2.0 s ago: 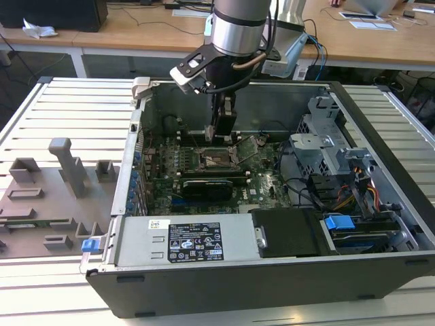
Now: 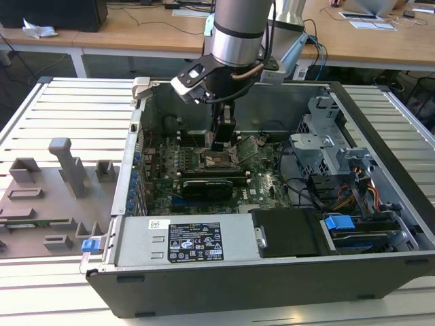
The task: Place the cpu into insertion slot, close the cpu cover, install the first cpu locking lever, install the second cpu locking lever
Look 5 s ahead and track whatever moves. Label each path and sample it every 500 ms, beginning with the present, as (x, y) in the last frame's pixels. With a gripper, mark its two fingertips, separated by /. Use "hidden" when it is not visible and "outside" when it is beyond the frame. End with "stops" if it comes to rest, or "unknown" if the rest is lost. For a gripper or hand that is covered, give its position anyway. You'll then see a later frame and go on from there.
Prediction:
silver CPU chip: (217, 140) (217, 141) (217, 142) (217, 143) (217, 144) (217, 145) stops
gripper: (217, 150)/(216, 135) (217, 150)/(216, 136) (217, 151)/(216, 137) (217, 152)/(216, 137) (217, 153)/(216, 138) (217, 154)/(216, 139) stops

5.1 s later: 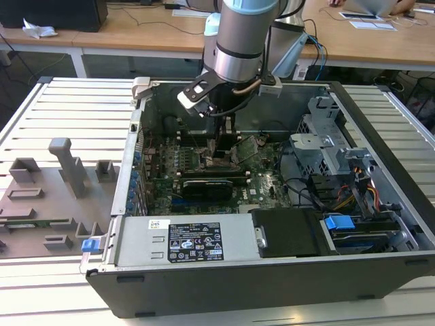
silver CPU chip: (219, 147) (219, 150) (218, 153) (218, 155) stops
gripper: (219, 156)/(217, 142) (218, 158)/(217, 144) (218, 161)/(217, 148) (217, 164)/(216, 150) (217, 165)/(216, 151) (216, 166)/(215, 152) (216, 166)/(215, 152) (216, 166)/(215, 153) (216, 167)/(215, 153) (216, 167)/(215, 151) (217, 165)/(215, 149)

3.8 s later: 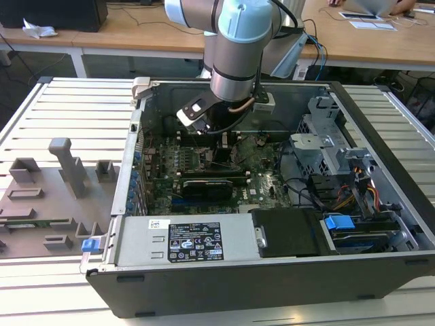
gripper: (216, 167)/(215, 153) (216, 167)/(215, 153) (216, 167)/(215, 151) (217, 163)/(215, 146) (217, 159)/(216, 146) (217, 152)/(216, 147) (217, 145)/(217, 145) (217, 140)/(217, 140) (218, 135)/(218, 135) (218, 131)/(218, 131) (218, 130)/(218, 130)

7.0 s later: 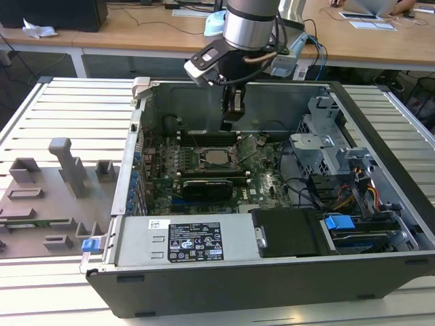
gripper: (226, 130)/(226, 130) (232, 130)/(232, 130) (236, 130)/(236, 130) (243, 130)/(243, 130) (248, 130)/(248, 130) (252, 130)/(252, 130) (258, 130)/(257, 130) (262, 130)/(262, 130) (265, 130)/(265, 130) (269, 130)/(269, 130) (272, 130)/(272, 130)

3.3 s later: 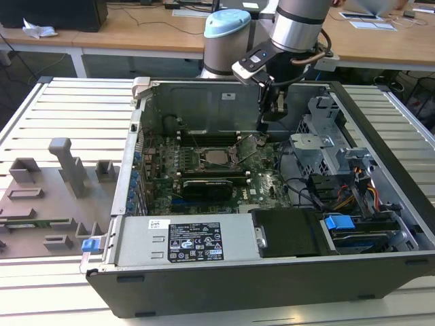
gripper: (260, 130)/(260, 130) (264, 130)/(264, 130) (267, 130)/(267, 130) (271, 130)/(271, 130) (275, 130)/(275, 130) (279, 130)/(279, 130) (282, 130)/(282, 130) stops

